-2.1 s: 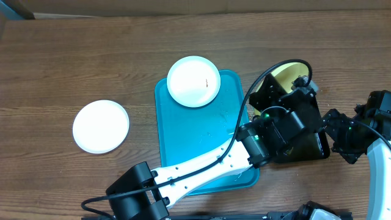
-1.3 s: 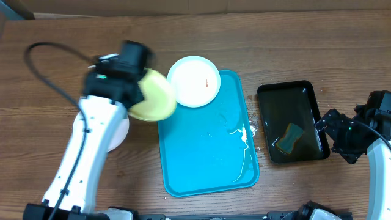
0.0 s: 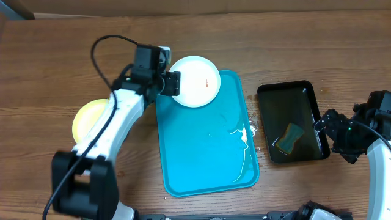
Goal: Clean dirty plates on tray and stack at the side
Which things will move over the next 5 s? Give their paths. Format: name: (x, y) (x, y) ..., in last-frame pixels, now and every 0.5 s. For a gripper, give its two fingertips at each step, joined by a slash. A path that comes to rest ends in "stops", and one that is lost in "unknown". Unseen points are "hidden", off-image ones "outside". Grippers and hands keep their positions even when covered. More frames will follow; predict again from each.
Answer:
white plate: (194, 81) (194, 89) (200, 122) (205, 133) (210, 137) (211, 137) (212, 140) (213, 143) (213, 143) (213, 140) (210, 137)
green and yellow sponge: (290, 138) (290, 138) (290, 138) (289, 138) (290, 139) (292, 138) (293, 132) (292, 129) (291, 132) (286, 127) (256, 125)
robot's left gripper: (157, 79)/(178, 81) (173, 96)/(174, 96) (173, 119)/(173, 119) (178, 135)/(187, 135) (174, 126)/(187, 126) (184, 128)/(191, 129) (188, 139)/(188, 139) (184, 146)/(194, 145) (181, 141)/(193, 140) (187, 133)/(190, 134) (181, 141)/(186, 141)
robot's right gripper: (314, 127)/(336, 148) (313, 126)/(336, 147) (292, 126)/(316, 139) (286, 138)/(298, 145) (294, 141)/(295, 142) (286, 146)/(297, 153) (290, 137)/(290, 137) (292, 131)/(305, 139) (296, 131)/(297, 131) (298, 124)/(298, 124) (257, 125)/(257, 125)

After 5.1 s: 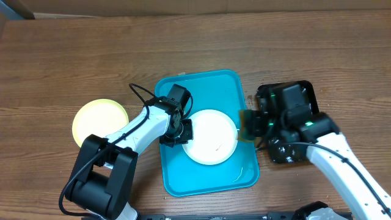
white plate: (209, 137) (205, 132) (205, 131) (206, 130) (209, 129) (210, 128) (209, 128) (209, 129) (208, 130) (206, 130) (211, 123)
green and yellow sponge: (247, 125) (212, 137) (208, 139) (221, 136) (229, 134) (232, 132) (232, 131) (232, 132) (232, 133) (265, 130) (285, 134)
robot's left gripper: (183, 141)/(186, 141) (179, 133)/(179, 133) (178, 131)/(179, 131) (177, 131)/(177, 131) (178, 131)/(183, 131) (183, 124)/(184, 124) (185, 129)/(185, 129) (184, 131)/(185, 131) (182, 131)/(182, 131) (177, 129)/(177, 129) (179, 118)/(180, 118)
robot's right gripper: (247, 125)/(247, 125) (213, 136)/(213, 136) (213, 138)/(213, 138) (230, 134)/(230, 134) (236, 131)/(236, 131) (238, 128)/(238, 128) (218, 130)/(218, 130) (226, 133)/(226, 133) (241, 127)/(241, 127) (270, 110)/(270, 111) (284, 135)/(291, 139)

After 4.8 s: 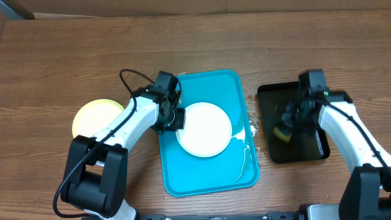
white plate: (204, 130) (222, 114) (268, 94) (290, 80) (289, 79) (285, 81) (279, 83) (251, 90) (175, 107) (99, 123) (101, 125)
green and yellow sponge: (284, 129) (287, 141) stops
robot's left gripper: (177, 126)/(177, 126) (196, 106)/(196, 106) (243, 83)/(244, 83) (268, 68)/(268, 68) (272, 69)/(272, 69) (269, 72)/(269, 72) (267, 72)/(267, 72) (224, 88)/(225, 88) (98, 107)/(98, 106) (76, 142)/(78, 140) (80, 123)/(94, 109)
robot's right gripper: (289, 127)/(289, 127) (288, 122)/(311, 136) (307, 123)/(324, 143) (306, 124)/(323, 143) (306, 124)/(323, 143) (306, 124)/(324, 143) (306, 124)/(323, 144) (305, 125)/(323, 144) (305, 125)/(323, 145) (305, 124)/(323, 144) (301, 124)/(319, 143)

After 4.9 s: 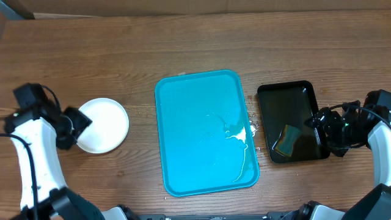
robot's left gripper: (78, 136)/(90, 122) (85, 125)/(119, 114) (85, 143)/(123, 134) (84, 143)/(123, 134) (85, 143)/(123, 134) (85, 143)/(123, 134) (85, 143)/(123, 134) (85, 143)/(123, 134) (96, 145)/(134, 141) (102, 115)/(141, 123) (117, 123)/(151, 131)
robot's right gripper: (304, 125)/(321, 143) (290, 123)/(317, 119) (281, 150)/(310, 132) (277, 153)/(306, 132) (265, 156)/(295, 130) (258, 151)/(285, 131) (257, 145)/(283, 124) stops

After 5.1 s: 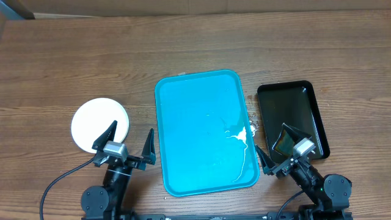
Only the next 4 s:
robot's left gripper: (119, 122)/(152, 130) (126, 126)/(157, 133) stops

